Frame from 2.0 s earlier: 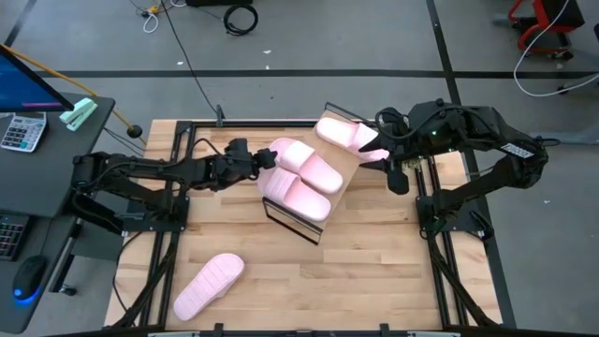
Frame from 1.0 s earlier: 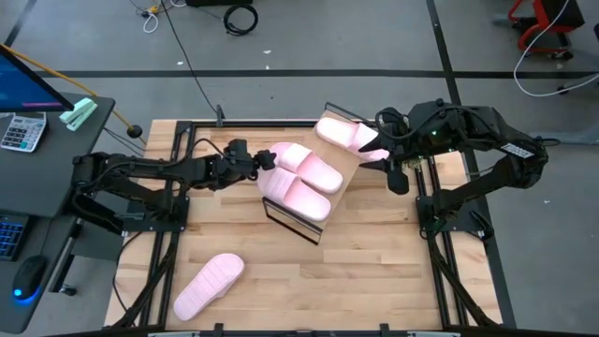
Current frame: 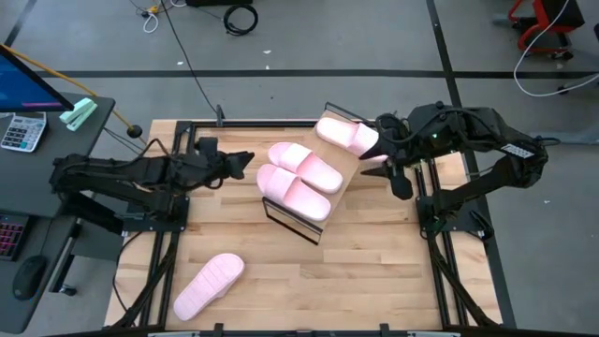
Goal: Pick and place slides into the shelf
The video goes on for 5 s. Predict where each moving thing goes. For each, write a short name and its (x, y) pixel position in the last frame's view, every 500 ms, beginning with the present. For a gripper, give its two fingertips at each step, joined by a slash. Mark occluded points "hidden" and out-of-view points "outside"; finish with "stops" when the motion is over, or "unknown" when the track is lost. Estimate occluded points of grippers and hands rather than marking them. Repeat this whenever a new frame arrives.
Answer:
robot's left gripper: (248, 152)/(255, 154) (262, 174)/(268, 178) (266, 207)/(270, 215) (229, 239)/(233, 249) (208, 264)/(215, 276) (207, 290)/(214, 302) (200, 286)/(207, 297) (196, 273)/(204, 286) (195, 248)/(202, 261) (193, 244)/(199, 256) (196, 257)/(202, 271)
robot's right gripper: (361, 174)/(359, 160) (367, 198)/(363, 183) (361, 229)/(358, 213) (316, 279)/(315, 263) (310, 296)/(311, 281) (309, 293)/(310, 278) (308, 290)/(308, 274) (307, 288)/(308, 273) (310, 265)/(311, 252) stops

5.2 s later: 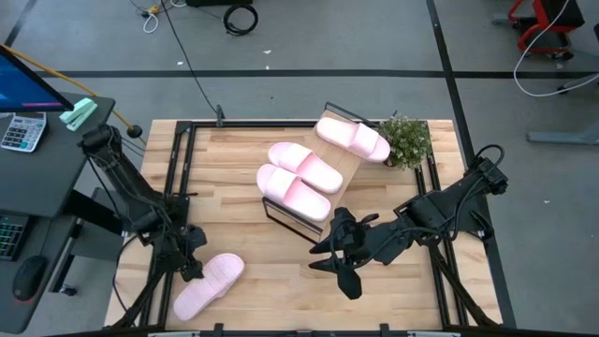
pink slide sandal: (209, 286) (209, 286) (210, 288) (212, 290) (216, 293) (223, 297) (236, 266) (251, 210) (266, 155) (293, 140) (311, 134)
robot's left gripper: (194, 263)/(202, 277) (195, 273)/(203, 286) (197, 279)/(203, 291) (201, 285)/(208, 296) (207, 295)/(209, 298) (214, 301)/(215, 305) (231, 291)/(230, 297) (250, 224)/(250, 232) (260, 157)/(264, 164) (281, 144)/(284, 152) (306, 126)/(309, 133)
robot's right gripper: (310, 267)/(311, 253) (310, 267)/(311, 253) (310, 266)/(310, 252) (310, 266)/(310, 252) (310, 264)/(311, 251) (311, 265)/(311, 252) (317, 264)/(318, 250) (336, 240)/(337, 227) (342, 197)/(344, 185) (348, 174)/(350, 160) (362, 165)/(362, 151)

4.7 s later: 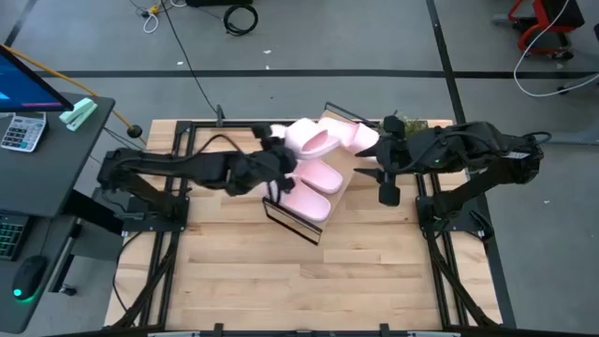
pink slide sandal: (305, 139) (314, 132) (324, 124) (331, 114) (344, 141) (343, 134) stops
robot's left gripper: (292, 137)/(295, 144) (311, 120)/(313, 128) (314, 118)/(315, 126) (322, 113)/(324, 119) (335, 135)/(335, 142) (334, 128)/(334, 135) stops
robot's right gripper: (354, 170)/(356, 156) (365, 160)/(364, 147) (370, 143)/(369, 130) (371, 134)/(371, 121) (369, 132)/(371, 119) (370, 158)/(368, 145) (370, 162)/(367, 143) (371, 158)/(368, 145) (374, 156)/(372, 147) (373, 153)/(373, 151) (373, 163)/(371, 155)

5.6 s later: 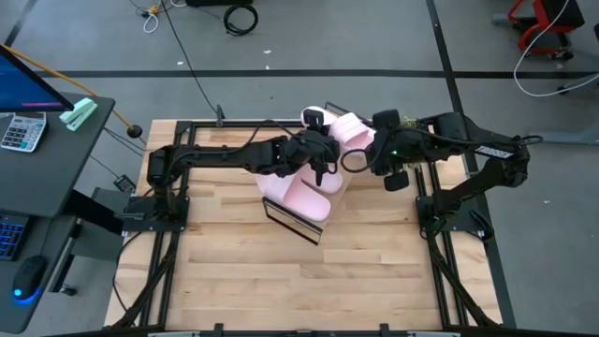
pink slide sandal: (343, 131) (345, 131) (347, 131) (349, 131) (346, 139) (342, 148) (341, 152) (342, 153) (345, 154) stops
robot's left gripper: (333, 124)/(334, 131) (332, 123)/(333, 130) (332, 121)/(333, 132) (320, 111)/(323, 127) (291, 88)/(300, 104) (276, 77)/(287, 91) (275, 79)/(286, 93) (275, 80)/(285, 93) (276, 80)/(285, 93) (279, 83)/(287, 96) (282, 91)/(290, 104)
robot's right gripper: (371, 158)/(369, 147) (371, 149)/(371, 144) (373, 144)/(373, 140) (378, 143)/(378, 140) (375, 148)/(375, 145) (367, 161)/(367, 158) (371, 167)/(371, 164) (375, 169)/(375, 166) (381, 170)/(381, 166) (377, 171)/(377, 168) (378, 177)/(377, 174)

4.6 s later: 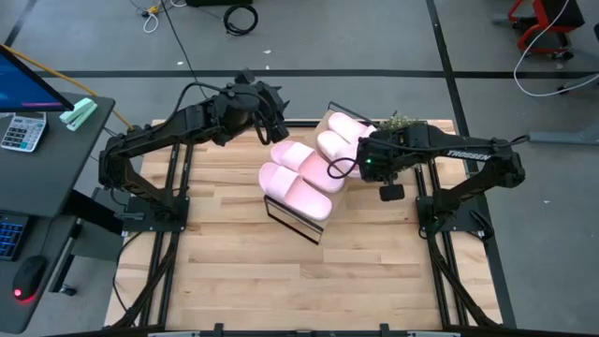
robot's left gripper: (281, 86)/(289, 99) (282, 91)/(290, 104) (282, 91)/(290, 104) (282, 91)/(290, 104) (283, 91)/(290, 104) (288, 98)/(294, 112) (292, 109)/(297, 122) (292, 109)/(297, 122) stops

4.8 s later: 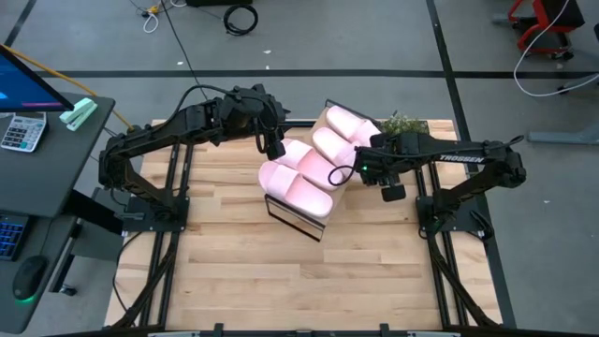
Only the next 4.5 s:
robot's left gripper: (290, 112)/(295, 125) (291, 115)/(295, 128) (291, 115)/(295, 128) (289, 120)/(292, 133) (288, 118)/(292, 130) (291, 116)/(295, 128) (292, 117)/(296, 129) (294, 121)/(298, 133) stops
robot's right gripper: (382, 174)/(380, 164) (384, 175)/(381, 160) (381, 169)/(385, 156) (384, 175)/(391, 171) (378, 172)/(383, 176) (376, 169)/(381, 175) (375, 172)/(377, 174) (379, 170)/(381, 172) (380, 166)/(382, 168) (381, 164)/(383, 166)

